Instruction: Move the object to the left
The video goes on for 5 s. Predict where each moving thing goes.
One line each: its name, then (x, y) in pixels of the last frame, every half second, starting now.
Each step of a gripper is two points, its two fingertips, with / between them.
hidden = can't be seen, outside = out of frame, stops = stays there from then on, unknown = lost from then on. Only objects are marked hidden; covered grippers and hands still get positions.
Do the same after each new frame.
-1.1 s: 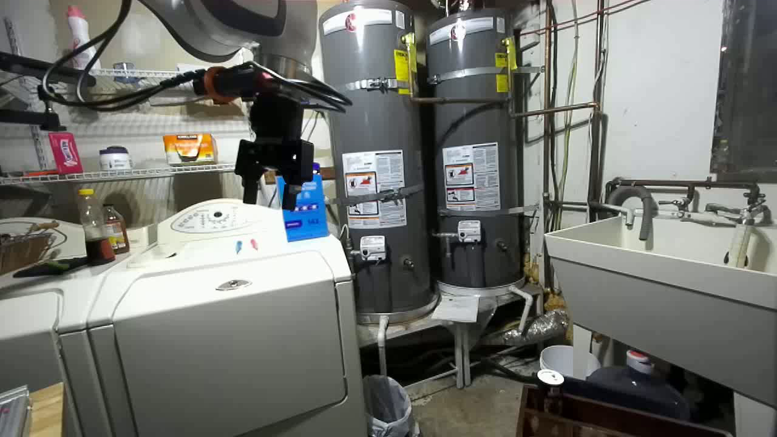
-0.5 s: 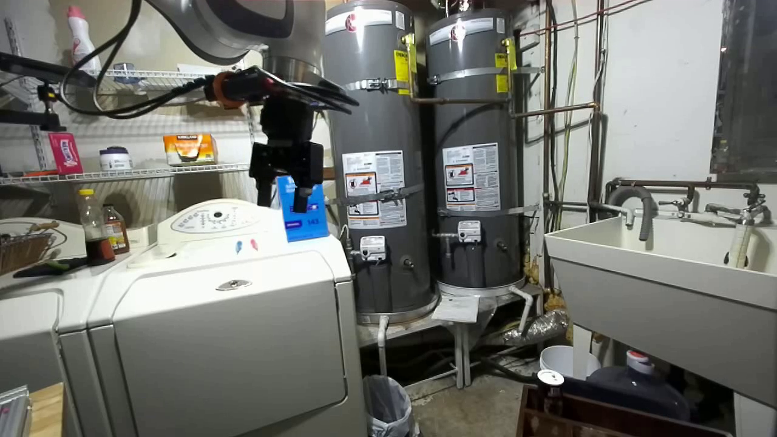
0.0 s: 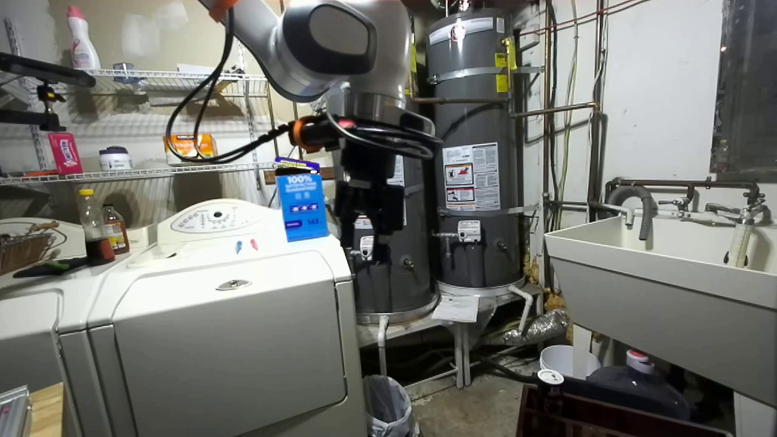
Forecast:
gripper: (376, 259)/(346, 248) (466, 285)/(426, 275) (481, 280)/(441, 269) (554, 344)/(509, 314) (650, 419)/(586, 372) (651, 415)/(590, 369) outside/(610, 397) outside outside outside/(652, 429) outside/(642, 433)

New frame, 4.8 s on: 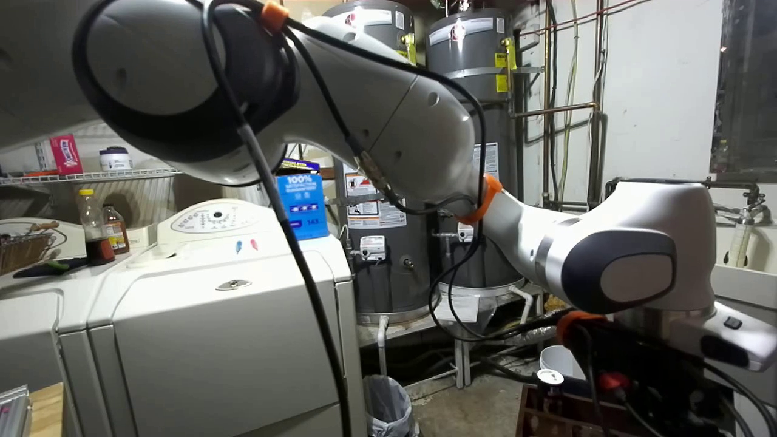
small grey bottle: hidden hidden hidden (667, 420) (645, 388) (638, 377) (642, 400) (640, 416) (633, 419) (627, 418) (622, 415)
gripper: outside/(642, 429) outside outside outside/(676, 414) (667, 382)/(647, 360) (653, 380)/(637, 358) (668, 402)/(654, 378) (660, 411)/(649, 387) (653, 407)/(644, 384) (641, 416)/(634, 393) (631, 419)/(622, 391)

